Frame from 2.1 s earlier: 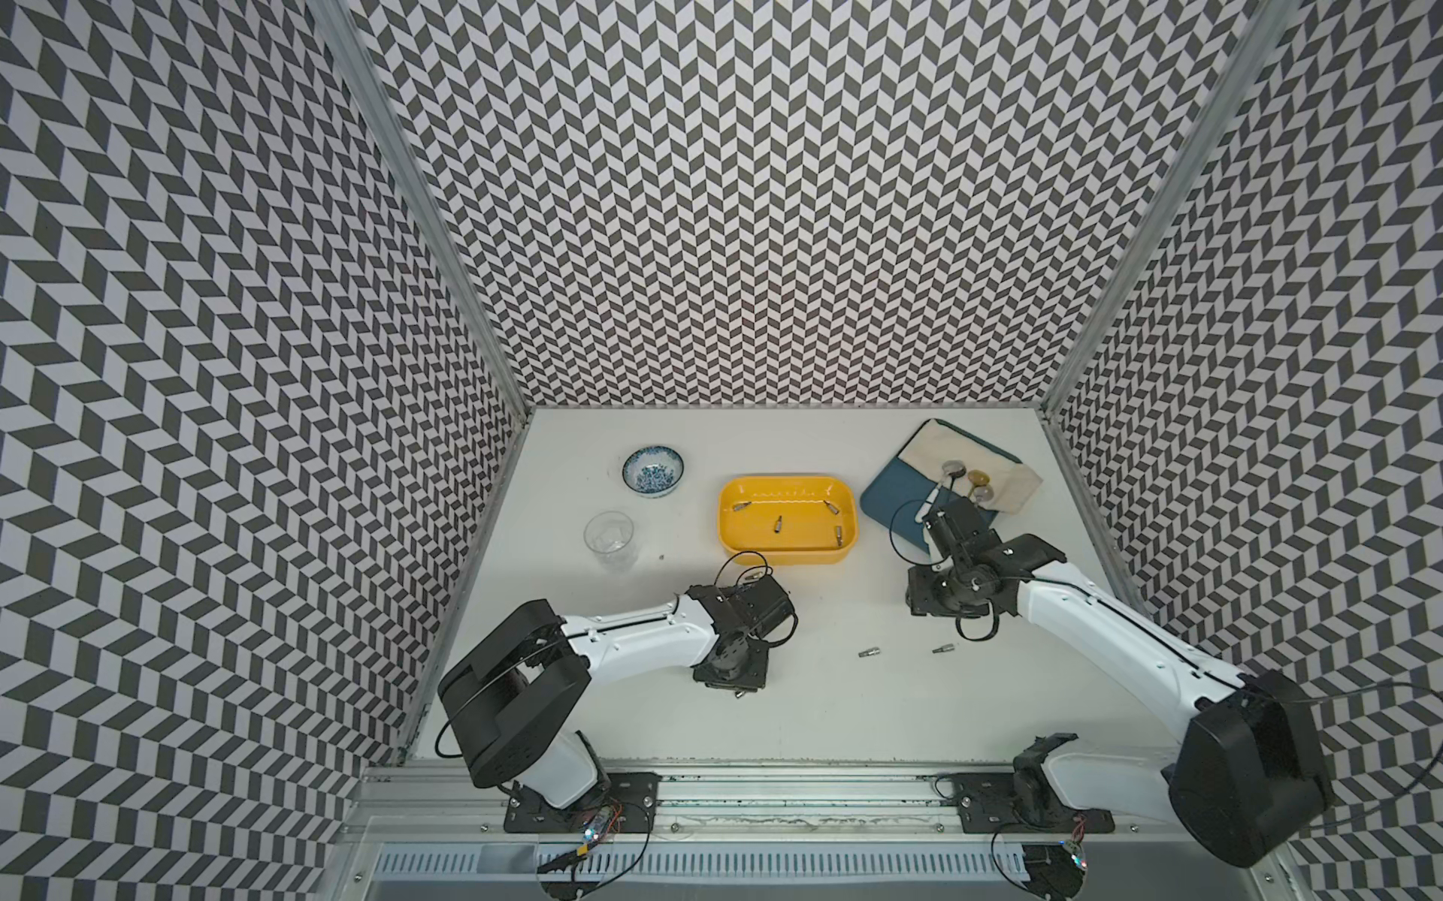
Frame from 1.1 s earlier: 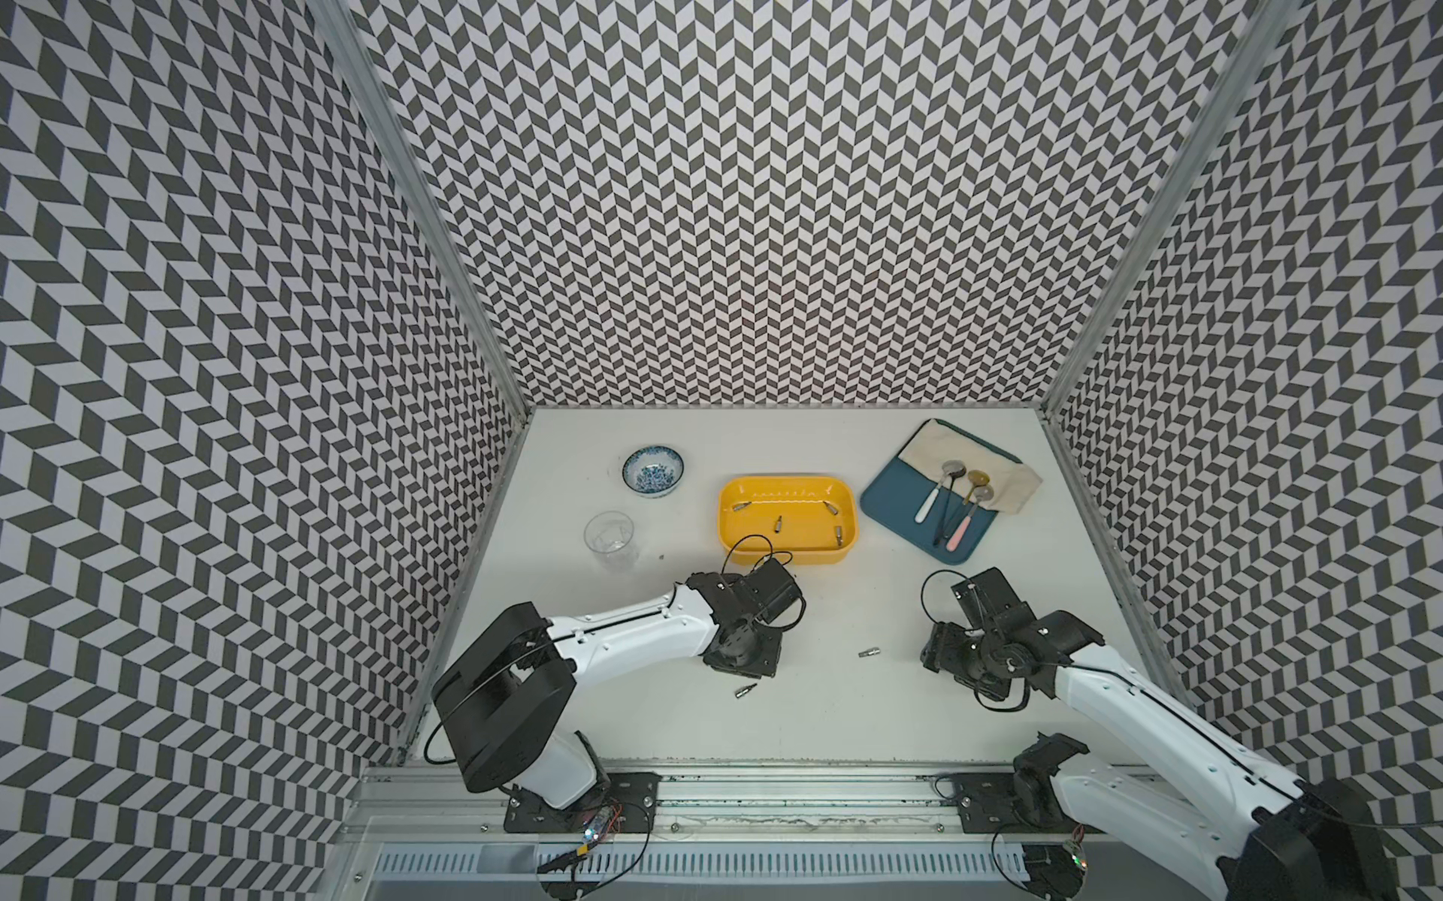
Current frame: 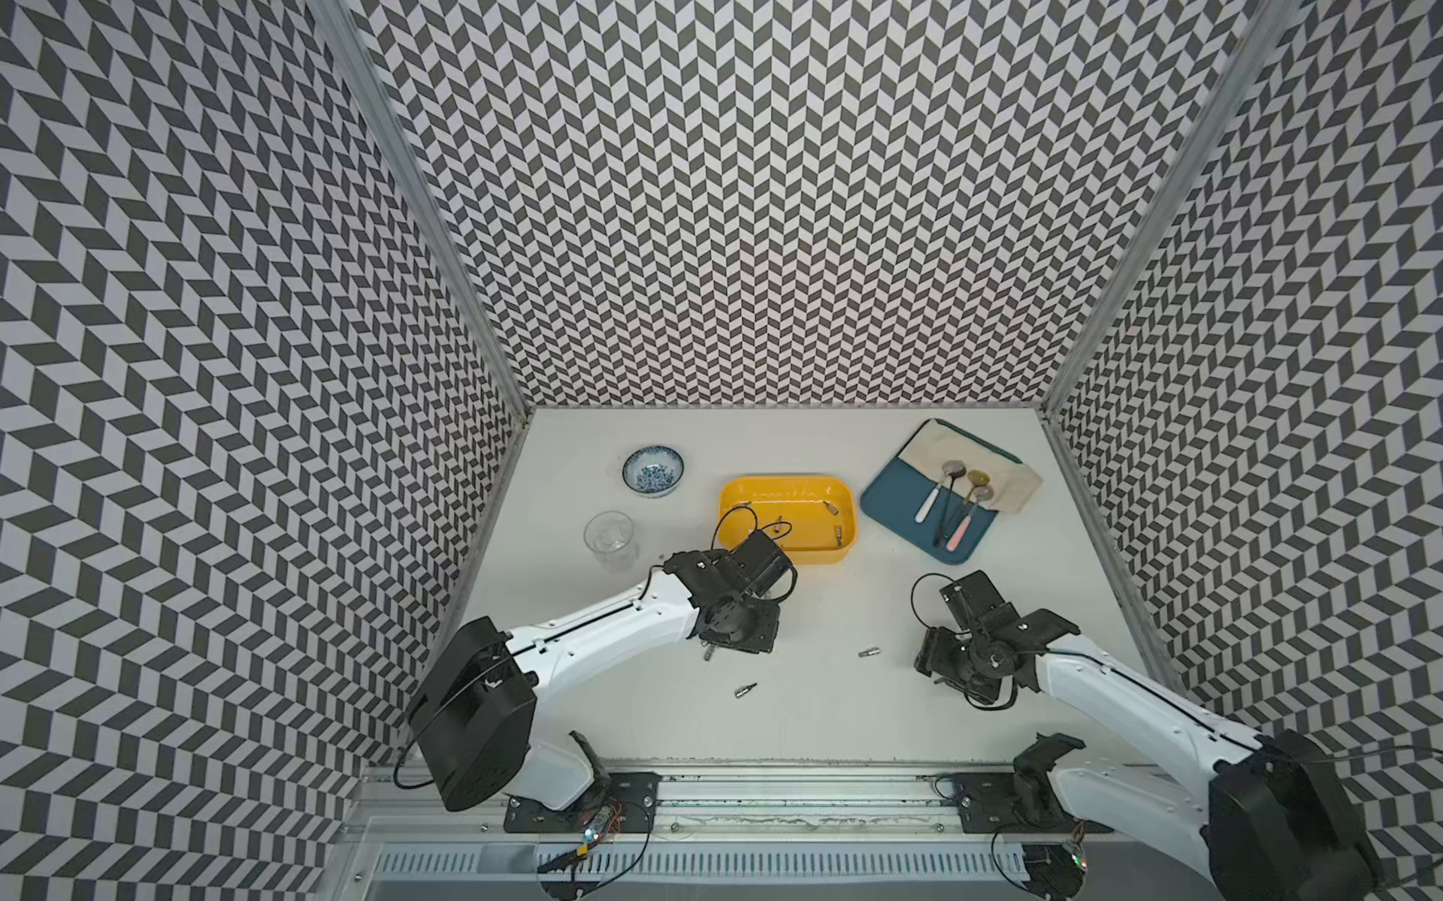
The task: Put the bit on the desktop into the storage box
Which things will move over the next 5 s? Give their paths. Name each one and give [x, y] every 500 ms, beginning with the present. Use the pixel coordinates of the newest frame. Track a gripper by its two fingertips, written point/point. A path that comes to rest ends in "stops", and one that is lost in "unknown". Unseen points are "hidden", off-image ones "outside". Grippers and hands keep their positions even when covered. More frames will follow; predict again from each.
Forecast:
robot's left gripper: [754, 637]/[760, 638] [753, 636]/[760, 638] [752, 636]/[758, 638] [766, 558]/[772, 559] [764, 518]/[770, 519] [767, 502]/[773, 503] [771, 517]/[776, 517] [770, 530]/[775, 531] [768, 527]/[783, 529] [735, 467]/[755, 467] [711, 590]/[733, 590]
robot's right gripper: [916, 665]/[954, 684] [924, 666]/[952, 678] [931, 666]/[949, 673] [935, 668]/[946, 672] [933, 667]/[940, 669] [927, 662]/[933, 664] [921, 659]/[927, 661] [921, 668]/[927, 670] [904, 608]/[910, 609] [849, 530]/[855, 531] [811, 510]/[816, 510]

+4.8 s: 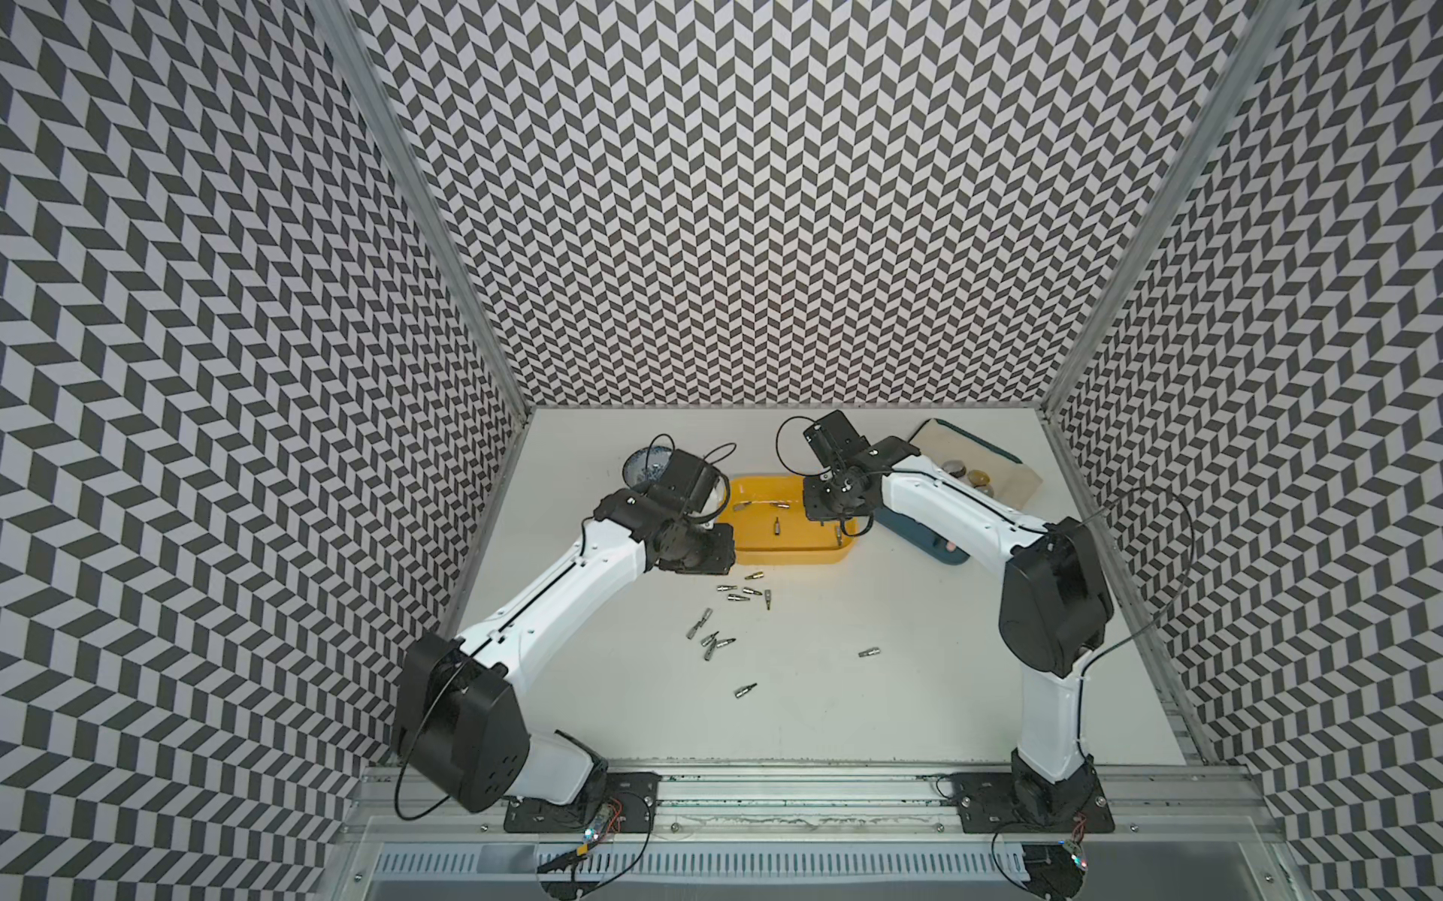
robot's left gripper: [714, 559]/[735, 559] [718, 633]/[739, 634] [725, 659]/[746, 661] [727, 672]/[749, 676] [728, 685]/[752, 691] [728, 690]/[751, 696] [730, 692]/[748, 697] [738, 689]/[748, 692] [745, 685]/[750, 686] [756, 556]/[761, 557] [774, 532]/[779, 533]
robot's right gripper: [819, 508]/[824, 508] [808, 522]/[813, 522] [810, 524]/[814, 524] [801, 521]/[820, 519] [799, 492]/[822, 490] [818, 484]/[845, 484] [847, 524]/[875, 524] [873, 591]/[901, 592] [875, 625]/[903, 627] [871, 642]/[899, 646] [855, 660]/[881, 663]

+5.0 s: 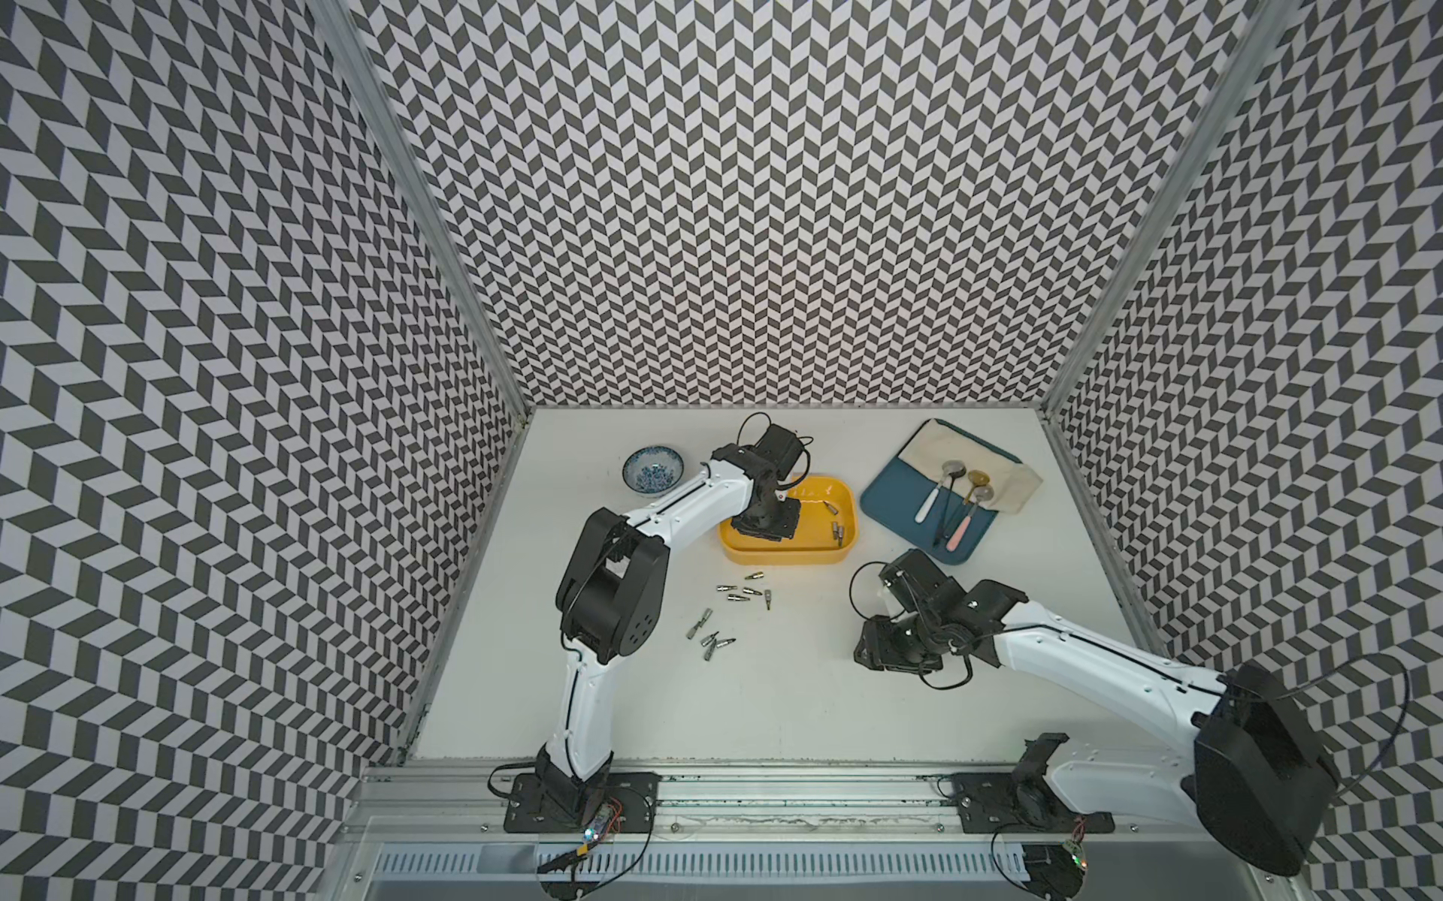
robot's left gripper: [774, 532]/[779, 533] [768, 526]/[772, 527] [768, 529]/[773, 530] [766, 520]/[779, 522] [759, 484]/[776, 486] [743, 495]/[761, 497] [740, 503]/[758, 505] [735, 508]/[753, 510] [718, 536]/[737, 537] [701, 570]/[721, 571] [694, 606]/[716, 604]
robot's right gripper: [855, 660]/[881, 663] [856, 670]/[883, 674] [850, 659]/[877, 662] [845, 645]/[871, 646] [856, 639]/[876, 638] [857, 649]/[881, 648] [862, 661]/[890, 660] [864, 661]/[883, 661] [865, 659]/[878, 658] [866, 656]/[872, 655] [836, 579]/[842, 579]

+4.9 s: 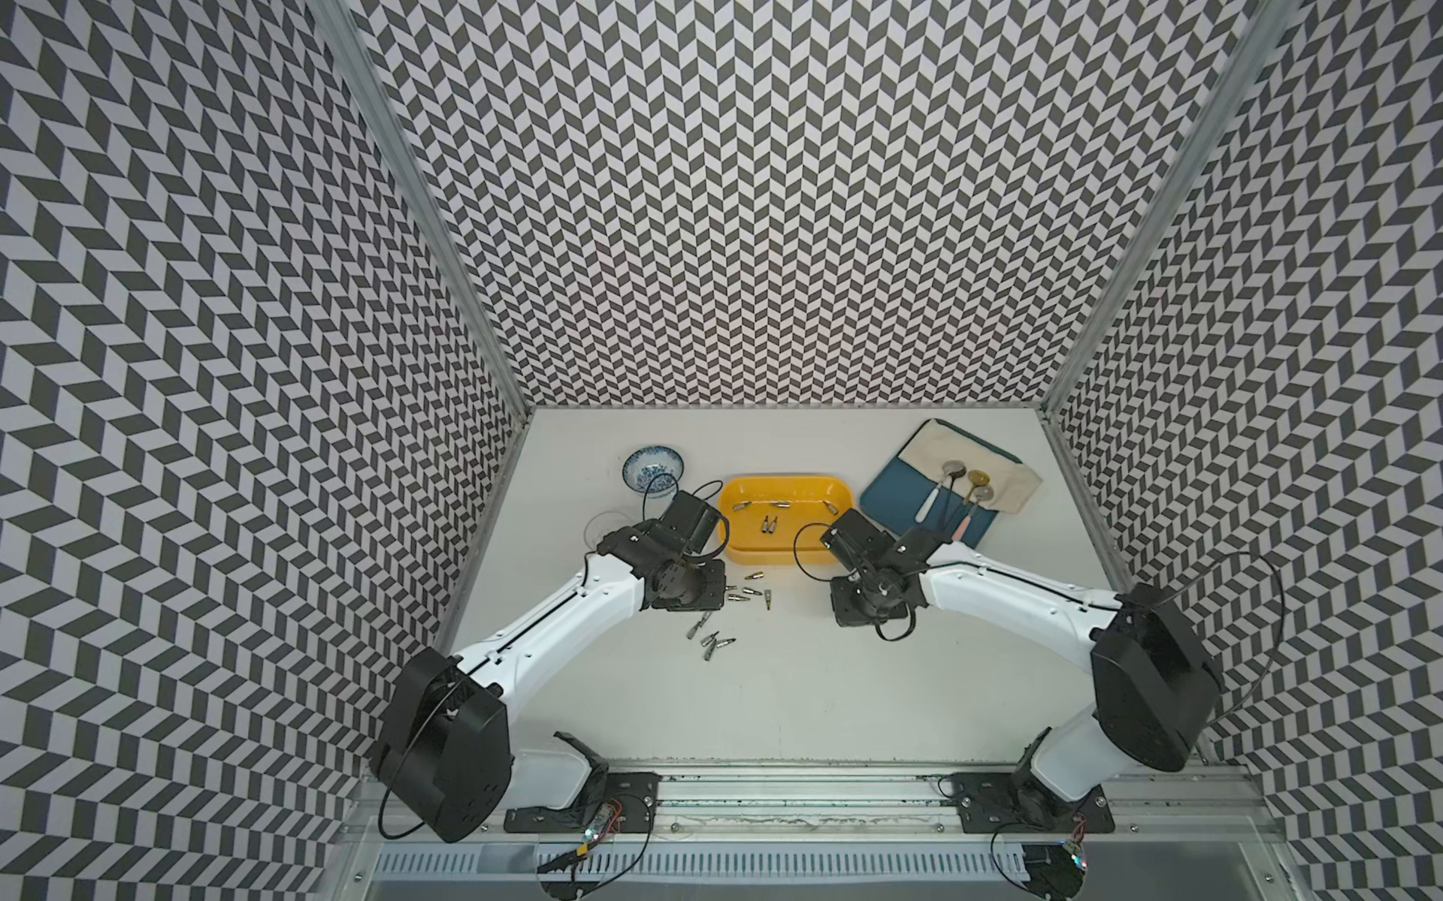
small metal bit: [703, 617] hidden hidden hidden hidden hidden hidden hidden hidden hidden [744, 536]
robot's left gripper: [699, 595]/[719, 594] [696, 613]/[719, 610] [699, 615]/[721, 613] [693, 617]/[714, 615] [695, 613]/[713, 612] [701, 612]/[708, 611] [708, 602]/[713, 602] [740, 499]/[746, 499] [758, 525]/[763, 526] [760, 527]/[765, 528] [760, 517]/[774, 518]
robot's right gripper: [849, 613]/[854, 613] [817, 520]/[822, 520] [814, 520]/[819, 520] [814, 527]/[818, 527] [811, 528]/[821, 526] [807, 521]/[821, 519] [811, 501]/[834, 499] [845, 529]/[871, 529] [849, 589]/[875, 588] [805, 638]/[830, 632] [782, 640]/[807, 634]

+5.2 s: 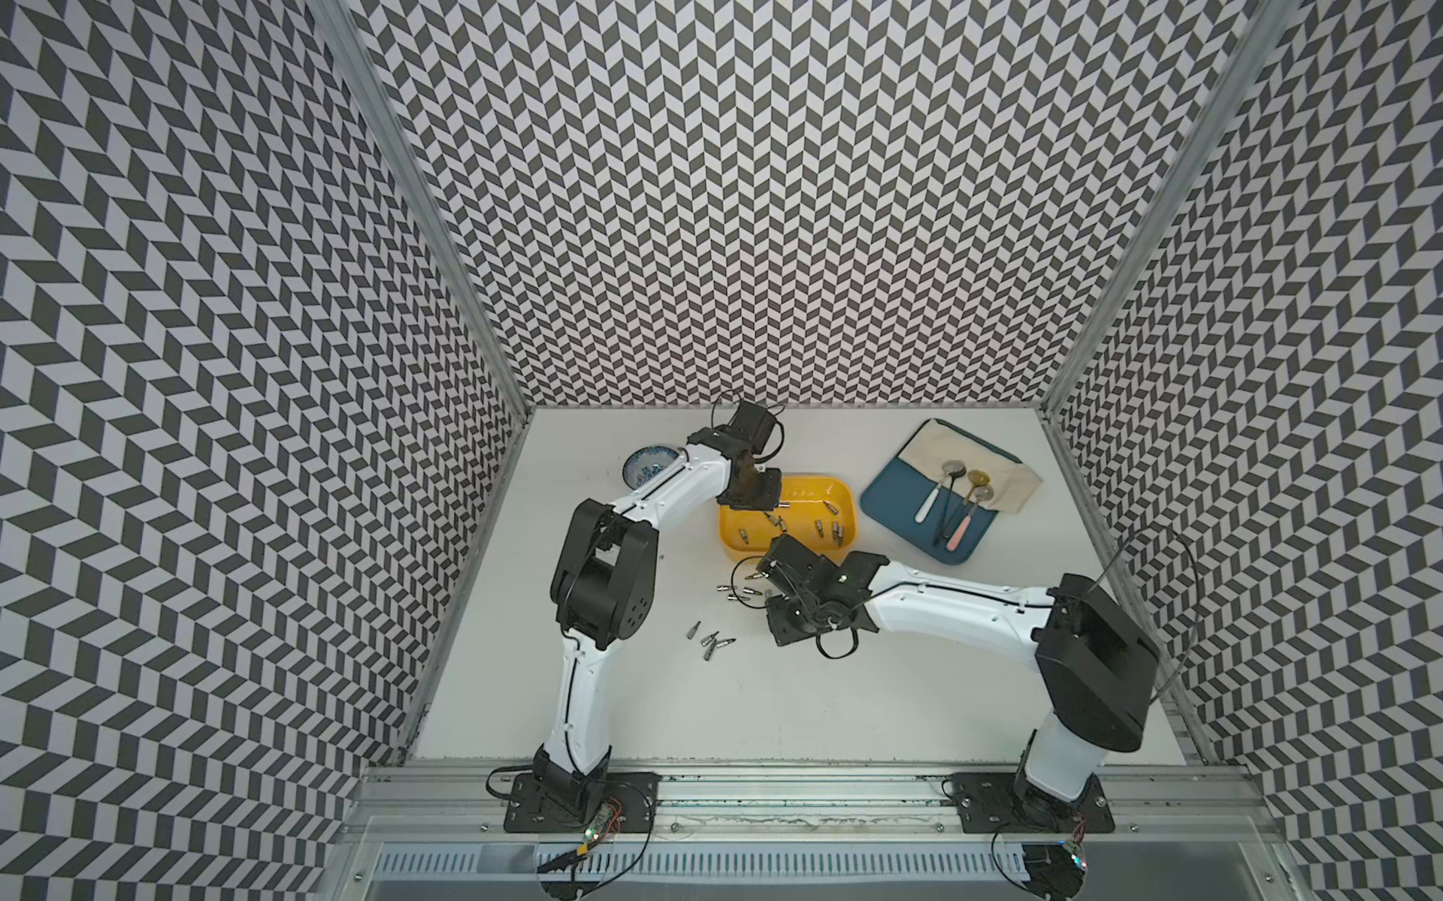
small metal bit: [767, 599] hidden hidden hidden hidden hidden hidden hidden hidden hidden [782, 516]
robot's left gripper: [755, 500]/[771, 501] [649, 476]/[674, 470] [648, 538]/[674, 530] [651, 558]/[677, 550] [661, 574]/[687, 566] [675, 616]/[699, 611] [675, 621]/[699, 616] [678, 628]/[700, 624] stops
robot's right gripper: [771, 627]/[794, 621] [756, 614]/[775, 608] [761, 601]/[778, 596] [763, 594]/[777, 589] [768, 595]/[774, 593] [772, 591]/[777, 589] [786, 490]/[791, 489] [815, 516]/[819, 515] stops

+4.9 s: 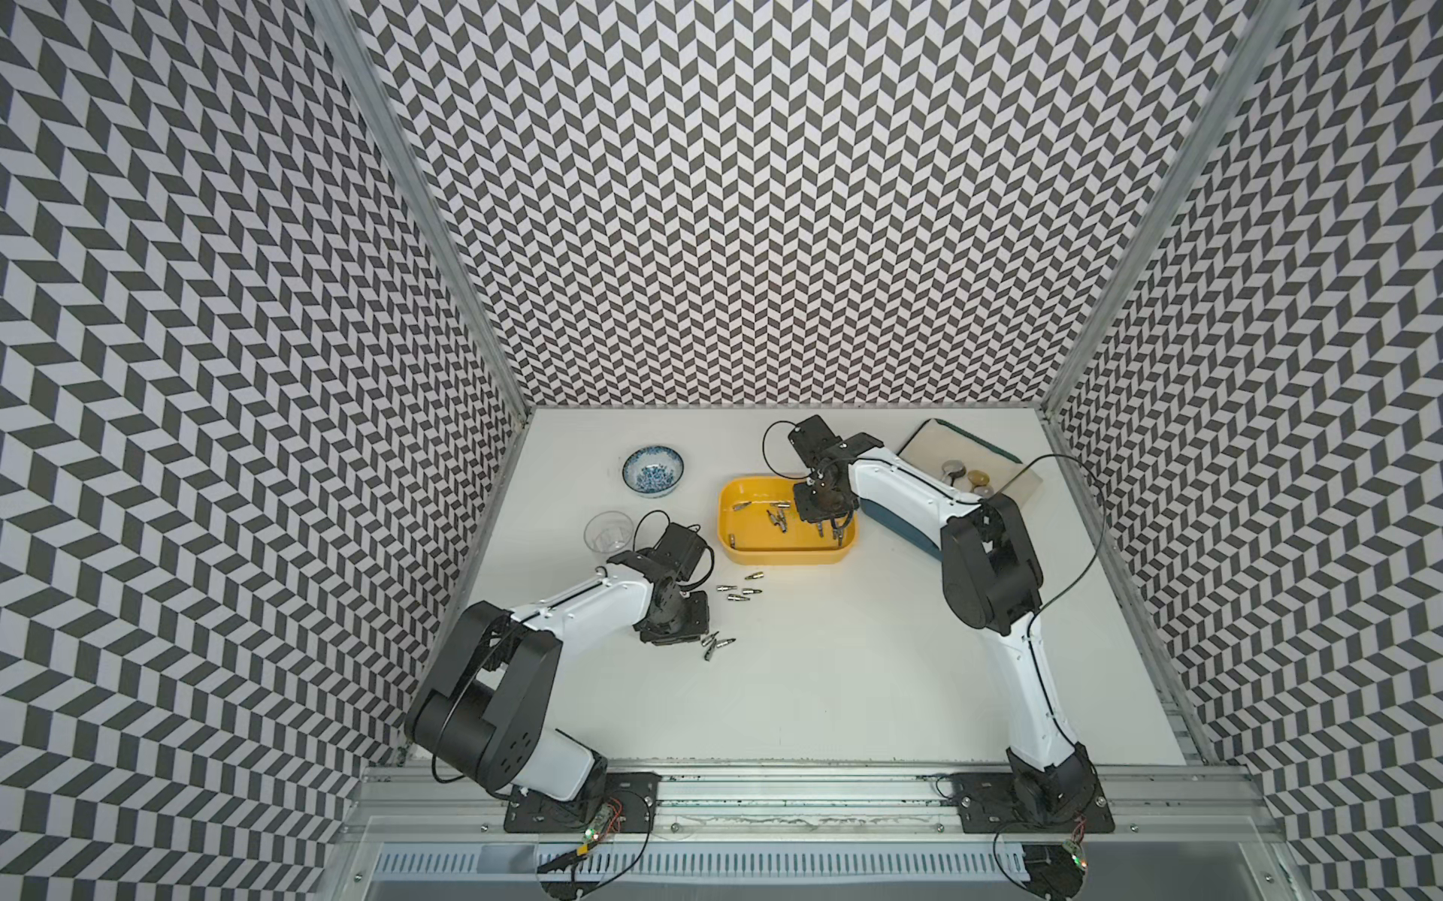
robot's left gripper: [687, 635]/[697, 634] [690, 634]/[696, 633] [691, 631]/[696, 630] [726, 514]/[731, 514] [748, 516]/[753, 516] [753, 521]/[757, 521] [755, 522]/[761, 522] [751, 475]/[766, 474] [683, 483]/[701, 480] [646, 530]/[665, 526] [637, 542]/[656, 538]
robot's right gripper: [811, 513]/[823, 511] [813, 508]/[826, 506] [812, 514]/[829, 510] [824, 523]/[849, 521] [831, 565]/[856, 563] [804, 596]/[828, 591] [794, 606]/[818, 601] [782, 626]/[806, 618] [738, 652]/[761, 636] [733, 666]/[754, 645] [726, 661]/[747, 639]

